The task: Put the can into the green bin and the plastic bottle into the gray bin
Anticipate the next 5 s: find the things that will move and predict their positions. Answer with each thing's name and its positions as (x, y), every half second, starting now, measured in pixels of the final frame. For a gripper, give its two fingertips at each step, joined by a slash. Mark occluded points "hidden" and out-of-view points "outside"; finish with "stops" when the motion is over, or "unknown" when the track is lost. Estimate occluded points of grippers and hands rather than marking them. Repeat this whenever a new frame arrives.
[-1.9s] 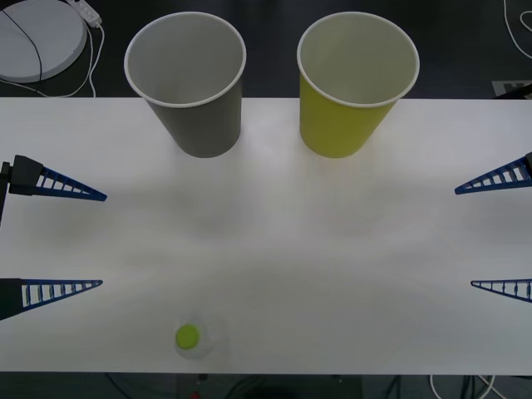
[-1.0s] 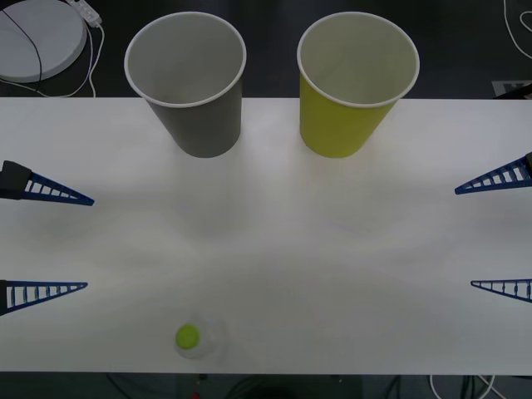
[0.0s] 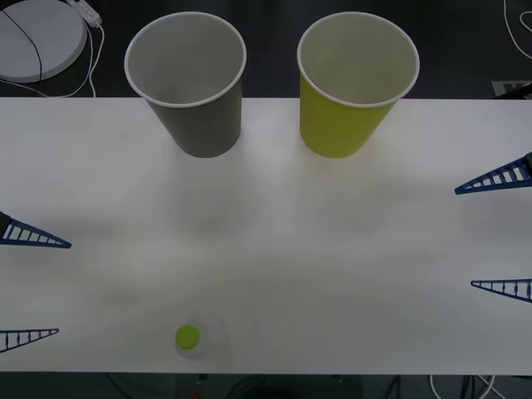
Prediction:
robot's left gripper: (56, 328)/(70, 249) (59, 355)/(71, 276) (71, 370)/(79, 293) (97, 381)/(100, 306) (118, 389)/(121, 314) (144, 381)/(142, 309) (165, 380)/(162, 309) (185, 377)/(181, 306) (202, 372)/(196, 302) (217, 368)/(211, 298) (226, 365)/(219, 296)

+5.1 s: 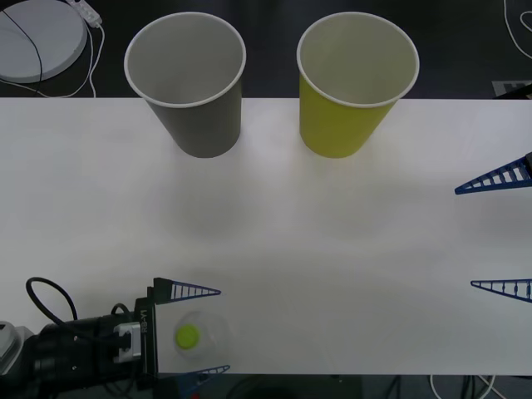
clear plastic bottle with green cap: (199, 336) (199, 337) (204, 334) (204, 328) (192, 318) (172, 307) (153, 291) (131, 259) (109, 242) (80, 232) (58, 217)
robot's left gripper: (227, 366)/(220, 296) (229, 356)/(224, 311) (228, 337)/(226, 326) (227, 330)/(226, 319) (216, 322)/(215, 311) (197, 315)/(196, 304) (181, 299)/(179, 288) (158, 260)/(155, 250) (136, 232)/(132, 224) (106, 217)/(101, 210) (85, 204)/(81, 196)

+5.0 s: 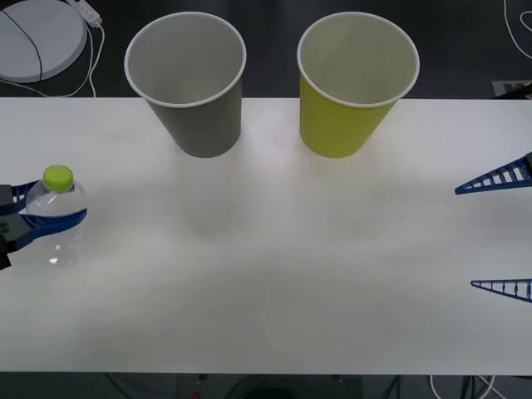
clear plastic bottle with green cap: (58, 217) (47, 199) (32, 168) (16, 141) (7, 113) (15, 91) (22, 71) (32, 51) (56, 31) (91, 9) (114, 6)
robot's left gripper: (85, 204)/(81, 196) (77, 186)/(73, 178) (61, 155)/(57, 148) (45, 130)/(41, 122) (33, 106)/(29, 98) (48, 88)/(44, 80) (52, 66)/(48, 59) (64, 45)/(60, 38) (91, 26)/(88, 19) outside outside

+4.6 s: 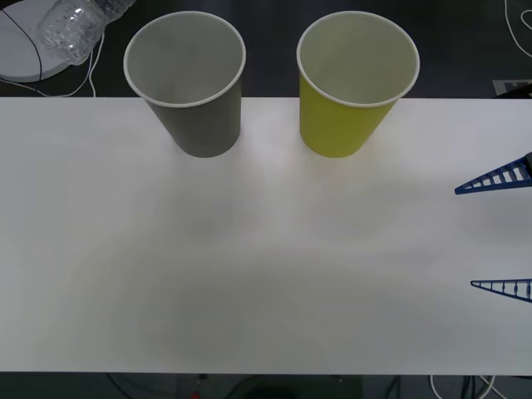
clear plastic bottle with green cap: (98, 5) (118, 6) (137, 7) (147, 7) (162, 28) (190, 85) (200, 108) (208, 104) (204, 113) stops
robot's left gripper: outside outside outside outside (191, 4)/outside (197, 14)/outside (196, 14)/outside (182, 20)/outside (157, 42)/(139, 2) (133, 74)/(124, 34) (126, 85)/(120, 43)

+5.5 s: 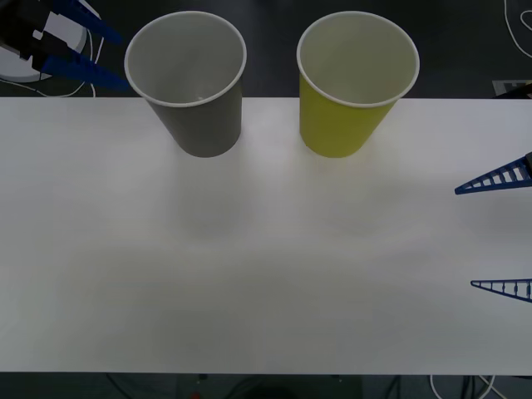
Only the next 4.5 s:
robot's left gripper: (125, 87)/(120, 45) (121, 111)/(118, 65) (113, 139)/(115, 88) (119, 164)/(123, 111) (118, 189)/(123, 132) (119, 212)/(124, 151) (126, 227)/(129, 160) (122, 244)/(123, 173) (116, 263)/(115, 187) (114, 276)/(114, 197)

